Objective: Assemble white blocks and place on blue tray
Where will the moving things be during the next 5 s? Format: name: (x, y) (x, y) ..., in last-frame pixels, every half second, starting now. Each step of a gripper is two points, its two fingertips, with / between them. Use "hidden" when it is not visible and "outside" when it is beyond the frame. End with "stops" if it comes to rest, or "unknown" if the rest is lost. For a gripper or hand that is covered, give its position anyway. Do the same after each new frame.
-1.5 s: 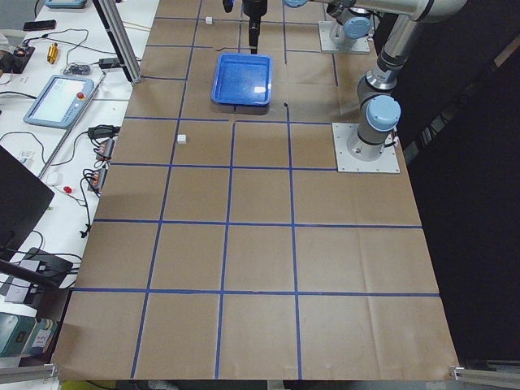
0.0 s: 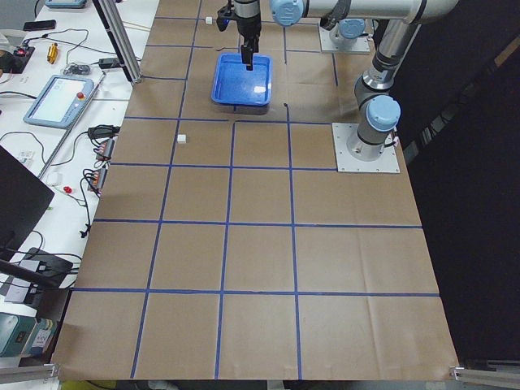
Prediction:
white block: (181, 139) (181, 139) (181, 139) (181, 139) (181, 139) (181, 139) (181, 139) (181, 138) (188, 117) (203, 99) (225, 87)
right gripper: (249, 70)/(250, 59) (228, 91)/(232, 80) (208, 111)/(213, 100) (191, 128)/(199, 118) (181, 133)/(194, 128) (174, 137)/(190, 136) (176, 138)/(188, 137) (177, 139)/(186, 138) (183, 118)/(192, 117) (199, 101)/(208, 99) (221, 88)/(230, 88)

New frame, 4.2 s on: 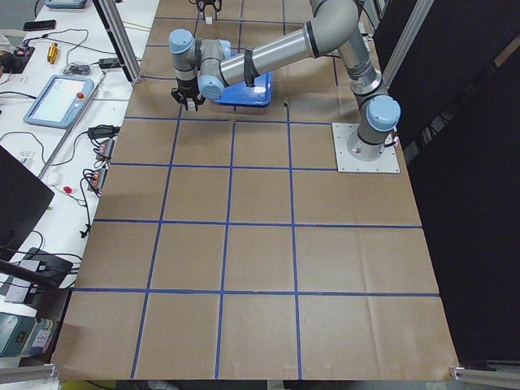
white block: (191, 106) (214, 93) (236, 81) (246, 79) stops
white block: (209, 20) (208, 19) (208, 17) (206, 13) hidden hidden hidden (224, 33) (230, 45) (237, 58) (242, 66)
right gripper: (187, 107)/(196, 106) (209, 95)/(218, 94) (232, 83)/(240, 82) (241, 79)/(251, 79) (238, 78)/(253, 77) (236, 76)/(255, 74) (239, 73)/(256, 66) (243, 70)/(256, 58) (246, 67)/(254, 54) (249, 63)/(252, 52) (250, 62)/(251, 51)
left gripper: (203, 19)/(215, 19) (203, 17)/(214, 17) (204, 16)/(212, 16) (203, 12)/(210, 12) outside outside outside (220, 32)/(228, 32) (227, 43)/(235, 43) (234, 56)/(242, 56) (238, 64)/(246, 64)

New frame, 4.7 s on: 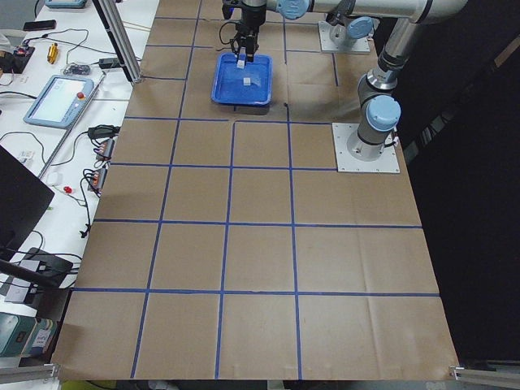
white block: (240, 64) (243, 68) (245, 72) (246, 75) stops
left gripper: (237, 62)/(245, 62) (239, 66)/(247, 66) (241, 70)/(250, 70) (243, 73)/(251, 73) stops

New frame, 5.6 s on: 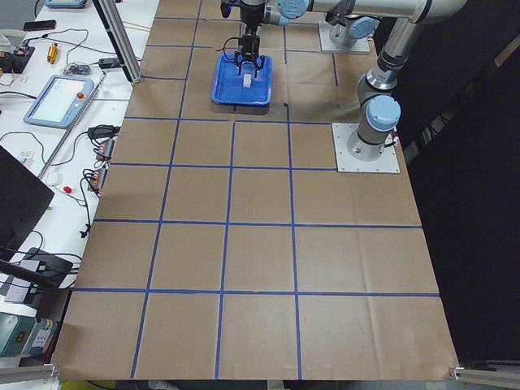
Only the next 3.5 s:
left gripper: (239, 76)/(256, 76) (237, 67)/(256, 69) (236, 58)/(255, 59) (235, 49)/(253, 50) outside outside outside outside

